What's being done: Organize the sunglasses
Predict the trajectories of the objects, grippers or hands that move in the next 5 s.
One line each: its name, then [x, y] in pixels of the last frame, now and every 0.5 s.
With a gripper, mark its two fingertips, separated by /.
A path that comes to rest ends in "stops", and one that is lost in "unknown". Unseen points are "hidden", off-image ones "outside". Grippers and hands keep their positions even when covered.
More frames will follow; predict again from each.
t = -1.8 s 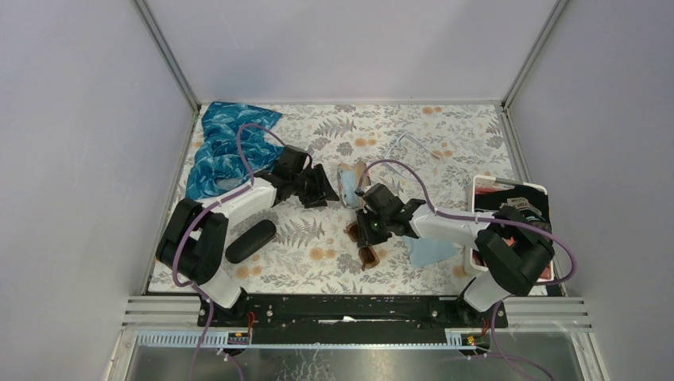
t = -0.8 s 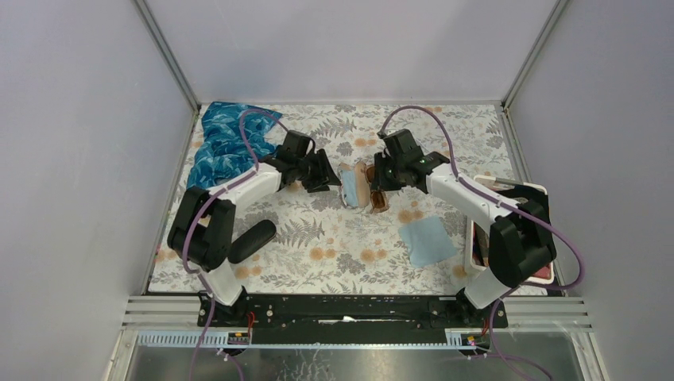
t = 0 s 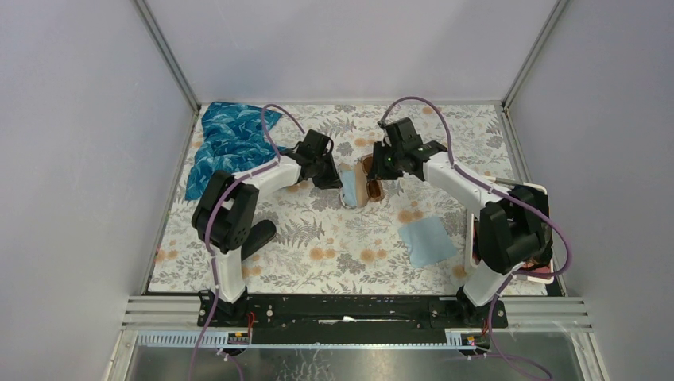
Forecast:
brown sunglasses: [373, 178] [361, 173] [357, 177] [354, 181] [353, 184] [353, 186] stops
robot's right gripper: [370, 177]/[374, 177] [358, 172]/[362, 172] [355, 176]/[359, 177] [351, 180]/[355, 180] [348, 185]/[352, 184] [352, 188]/[356, 187] [350, 184]/[355, 182] [351, 188]/[355, 186] [347, 189]/[359, 186] [347, 189]/[360, 185] [355, 175]/[366, 173]

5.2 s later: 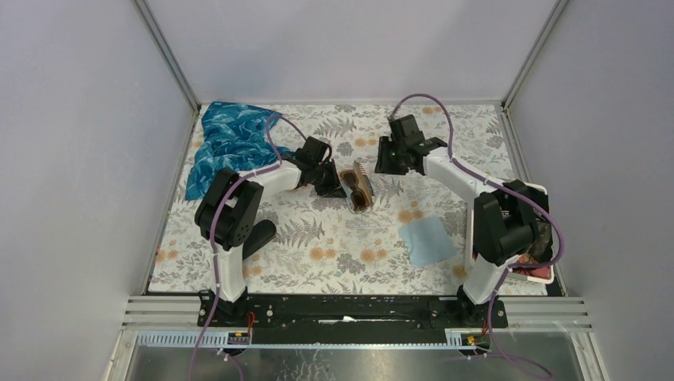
flag-patterned glasses case: [356, 187] [354, 188] [352, 188] [348, 188] [346, 190] [344, 191] [344, 191] [341, 189] [340, 188] [342, 188] [345, 189]
robot's left gripper: [345, 195]/[345, 195] [345, 195]/[345, 195] [345, 195]/[345, 195] [345, 195]/[345, 195] [341, 191]/[341, 191] [322, 197]/[322, 197] [331, 202]/[331, 202] [335, 201]/[335, 201] [342, 201]/[342, 201] [336, 201]/[336, 201] [315, 211]/[317, 211]
robot's right gripper: [374, 171]/[384, 172] [363, 178]/[369, 179] [357, 180]/[361, 181] [351, 182]/[354, 183] [351, 182]/[355, 183] [352, 181]/[355, 182] [351, 182]/[355, 183] [348, 183]/[351, 184] [339, 210]/[343, 210] [349, 190]/[366, 190] [355, 202]/[379, 196]

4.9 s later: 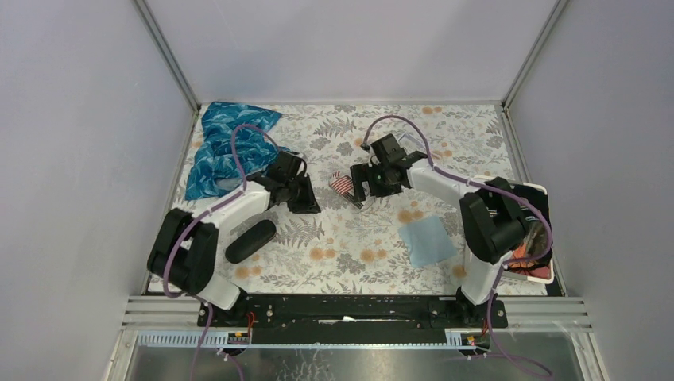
flag-patterned glasses case: [345, 189] [343, 178] [334, 155] stops
black glasses case: [251, 241] [251, 241] [251, 241] [251, 241] [264, 248] [279, 257] stops
robot's left gripper: [318, 210]/[320, 210] [298, 217]/[300, 216] [270, 221]/[275, 219] [231, 226]/[252, 208] [243, 251]/[262, 230] [271, 241]/[296, 227] [294, 232]/[323, 238] [285, 237]/[311, 248] [286, 238]/[306, 246] [287, 244]/[313, 253] [275, 243]/[303, 248]
robot's right gripper: [356, 201]/[379, 195] [347, 187]/[365, 182] [331, 161]/[355, 159] [345, 169]/[369, 169] [362, 212]/[386, 212] [369, 217]/[393, 216] [370, 219]/[395, 218] stops

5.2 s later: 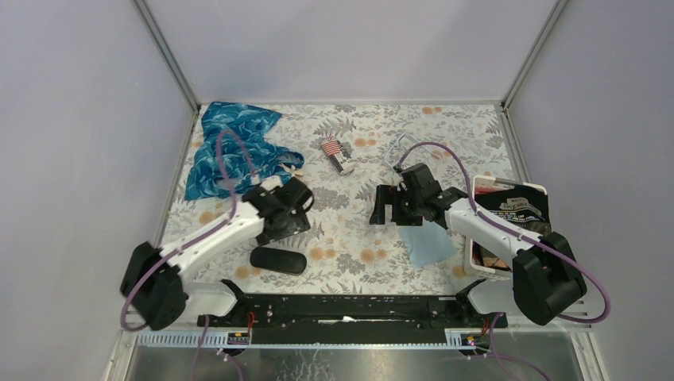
black glasses case: [278, 260] [278, 260] [299, 255] [344, 246] [364, 244] [364, 243] [363, 242] [360, 240] [356, 229] [351, 217] [351, 216]
robot's left gripper: [271, 240]/[300, 230] [271, 271]/[291, 248] [277, 267]/[291, 251] [340, 251]/[358, 246] [349, 232]/[374, 227] [296, 218]/[320, 204] [299, 223]/[323, 209] [302, 224]/[326, 211] [319, 226]/[337, 216] [330, 218]/[341, 207] [336, 210]/[341, 198]
robot's right gripper: [371, 221]/[396, 222] [370, 223]/[395, 224] [370, 223]/[394, 224] [374, 222]/[399, 224] [384, 219]/[410, 222] [360, 244]/[387, 240] [353, 248]/[378, 243] [352, 244]/[371, 240] [349, 217]/[358, 221] [348, 210]/[348, 220] [349, 210]/[348, 220]

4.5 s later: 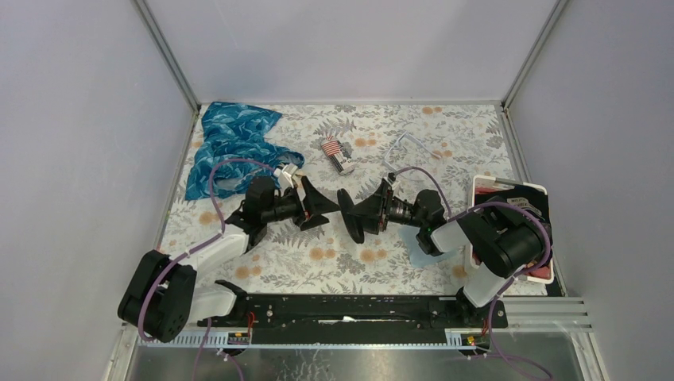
black glasses case: [351, 216] [351, 216] [351, 216] [351, 216] [351, 216] [351, 219] [347, 231] [346, 238] [348, 239] stops
robot's left gripper: [331, 218]/[341, 207] [336, 210]/[341, 197] [343, 212]/[347, 198] [346, 209]/[348, 198] [346, 209]/[349, 196] [346, 205]/[348, 196] [346, 200]/[347, 196] [330, 200]/[341, 191] [325, 227]/[340, 218] [329, 235]/[343, 229] [340, 245]/[351, 242]
robot's right gripper: [348, 210]/[348, 220] [349, 210]/[348, 220] [349, 209]/[348, 220] [349, 210]/[348, 220] [349, 210]/[348, 221] [350, 209]/[348, 225] [352, 217]/[351, 227] [352, 215]/[360, 224] [366, 236]/[383, 243] [358, 232]/[373, 240] [353, 233]/[363, 240]

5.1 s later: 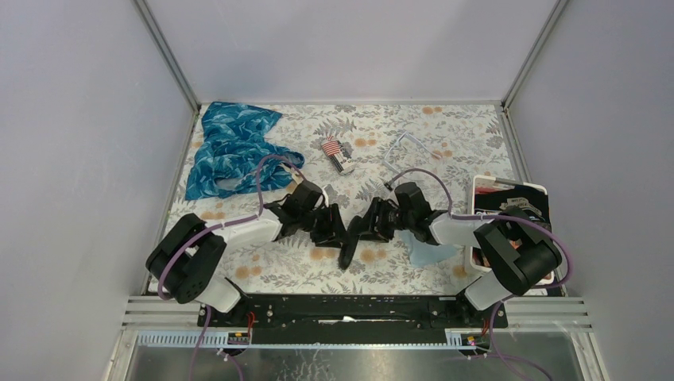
robot's left gripper: [343, 246]/[352, 243] [345, 246]/[354, 243] [345, 245]/[352, 242] [343, 245]/[350, 242] [342, 244]/[348, 242] [346, 243]/[354, 241] [348, 241]/[355, 240] [343, 239]/[351, 239] [342, 239]/[349, 239] [327, 244]/[333, 245] [326, 247]/[332, 247]

